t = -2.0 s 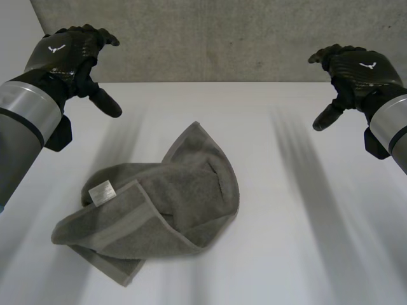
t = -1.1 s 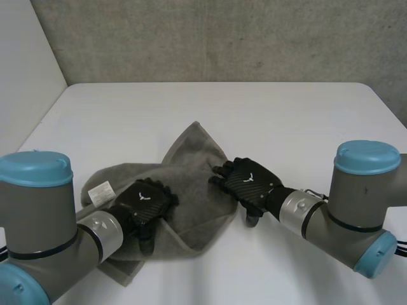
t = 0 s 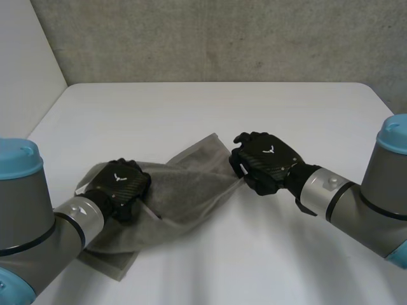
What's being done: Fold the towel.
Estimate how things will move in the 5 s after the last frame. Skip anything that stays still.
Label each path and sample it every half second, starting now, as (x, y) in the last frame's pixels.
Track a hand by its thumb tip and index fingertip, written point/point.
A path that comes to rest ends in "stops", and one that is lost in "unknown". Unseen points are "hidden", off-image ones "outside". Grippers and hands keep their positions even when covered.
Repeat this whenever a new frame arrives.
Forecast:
grey towel: (153, 202) (153, 205) (153, 205) (151, 207) (142, 157) (128, 103) (130, 147) (130, 165) (141, 181) stops
left black-gloved robot hand: (134, 213)/(148, 189) (132, 246)/(158, 196) (130, 224)/(145, 197) (124, 224)/(139, 202) (122, 207)/(137, 186) outside (94, 185)/(108, 125) (92, 154)/(105, 95) (120, 104)/(127, 53) (144, 154)/(156, 118) (134, 184)/(156, 147)
right black-gloved robot hand: (247, 180)/(238, 173) (239, 187)/(230, 181) (239, 188)/(230, 182) (239, 189)/(230, 184) (236, 192)/(227, 186) outside (238, 180)/(214, 136) (239, 181)/(215, 137) (243, 185)/(219, 141) (244, 191)/(220, 149) (244, 193)/(219, 151)

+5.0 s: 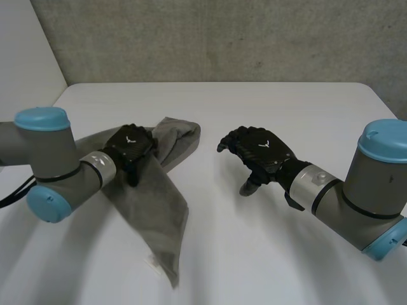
grey towel: (141, 181) (207, 180) (253, 208) (253, 208) (253, 211) (249, 211) (232, 208) (215, 205) (197, 202) (198, 206) (198, 209)
left black-gloved robot hand: (134, 184)/(156, 147) (200, 159)/(212, 133) (221, 187)/(242, 137) (179, 182)/(200, 140) (179, 195)/(203, 155) (167, 201)/(183, 182) (167, 189)/(184, 165) (167, 176)/(185, 147) (168, 164)/(186, 130) (168, 175)/(185, 148) (168, 186)/(185, 167)
right black-gloved robot hand: (244, 193)/(219, 151) (290, 147)/(273, 103) (318, 133)/(302, 85) (304, 207)/(281, 163) (295, 228)/(279, 210) (291, 204)/(273, 188) (290, 202)/(269, 173) (288, 201)/(264, 158) (286, 200)/(259, 142) (283, 196)/(263, 160) (280, 193)/(266, 178)

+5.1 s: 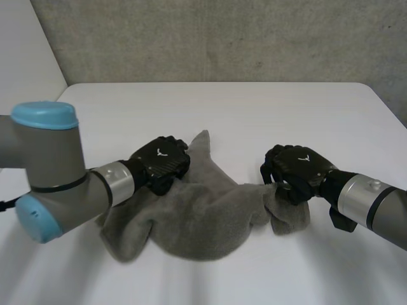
grey towel: (198, 210) (197, 214) (195, 219) (194, 224) (194, 227) (194, 229) (193, 229) (193, 228) (197, 161) (195, 120) (180, 205)
left black-gloved robot hand: (168, 188)/(185, 170) (178, 189)/(196, 171) (187, 189)/(207, 172) (197, 190)/(218, 173) (160, 192)/(182, 173) (137, 202)/(159, 177) (129, 230)/(154, 195) (125, 248)/(148, 215) (126, 169)/(142, 146) (122, 125)/(138, 98) (138, 204)/(156, 178)
right black-gloved robot hand: (280, 193)/(267, 181) (282, 210)/(260, 191) (284, 228)/(253, 201) (286, 245)/(246, 210) (284, 244)/(258, 227) (286, 247)/(262, 232) (284, 252)/(249, 221) (271, 242)/(242, 214) (272, 155)/(250, 135) (282, 125)/(251, 91) (281, 238)/(242, 192)

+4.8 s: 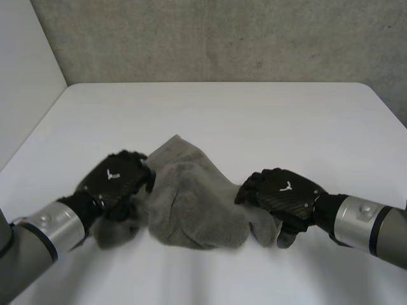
grey towel: (181, 205) (178, 205) (178, 205) (187, 196) (205, 175) (202, 178) (204, 179) (209, 177) (219, 165) (210, 174) (218, 117)
left black-gloved robot hand: (130, 214)/(149, 191) (150, 188)/(167, 159) (109, 227)/(139, 201) (121, 218)/(136, 200) (132, 198)/(145, 182) (130, 223)/(155, 195) (141, 244)/(168, 203) (149, 233)/(170, 205) (140, 170)/(151, 149) (135, 163)/(149, 140) (128, 113)/(141, 83)
right black-gloved robot hand: (282, 245)/(238, 201) (278, 228)/(249, 177) (270, 253)/(230, 201) (253, 199)/(239, 185) (270, 135)/(263, 125) (279, 183)/(256, 141) (281, 213)/(251, 159) (280, 222)/(250, 168) (281, 225)/(252, 172) (267, 184)/(256, 167) (289, 95)/(276, 84)

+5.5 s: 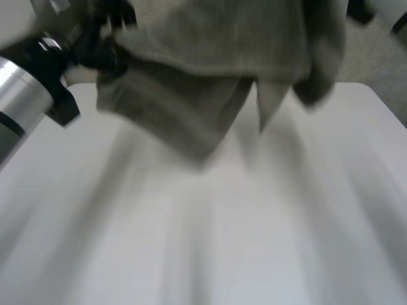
grey towel: (226, 60) (207, 172) (202, 166) (199, 169) (199, 171) (213, 178) (213, 170) (213, 163) (208, 169) stops
left black-gloved robot hand: (120, 62)/(132, 27) (140, 186)/(153, 159) (128, 163)/(139, 142) (123, 166)/(132, 146) (123, 170)/(133, 151) (126, 183)/(137, 164) (127, 182)/(139, 164) (128, 181)/(141, 163) (126, 176)/(137, 160) (123, 175)/(133, 159) (122, 174)/(132, 159)
right black-gloved robot hand: (312, 6)/(296, 0) (249, 153)/(230, 123) (282, 186)/(256, 134) (281, 192)/(263, 165) (274, 183)/(264, 173) (305, 191)/(291, 178) (302, 178)/(289, 164) (298, 165)/(287, 151) (296, 201)/(274, 163) (316, 234)/(285, 184) (327, 229)/(297, 193)

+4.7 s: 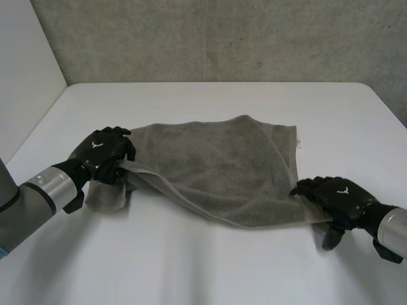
grey towel: (207, 172) (207, 172) (203, 156) (200, 174) (197, 185) (197, 187) (197, 187) (200, 184) (202, 181) (205, 184) (207, 191)
left black-gloved robot hand: (121, 174)/(131, 159) (122, 173)/(132, 159) (116, 165)/(126, 150) (113, 170)/(124, 154) (112, 174)/(123, 158) (114, 177)/(125, 161) (116, 179)/(127, 163) (117, 180)/(128, 163) (119, 181)/(130, 164) (122, 184)/(133, 167) (125, 187)/(136, 171)
right black-gloved robot hand: (327, 247)/(292, 193) (327, 218)/(300, 193) (341, 145)/(331, 128) (325, 180)/(315, 161) (315, 203)/(304, 182) (312, 207)/(301, 186) (308, 201)/(300, 181) (318, 181)/(310, 162) (328, 162)/(320, 142) (323, 176)/(311, 153) (305, 215)/(289, 187)

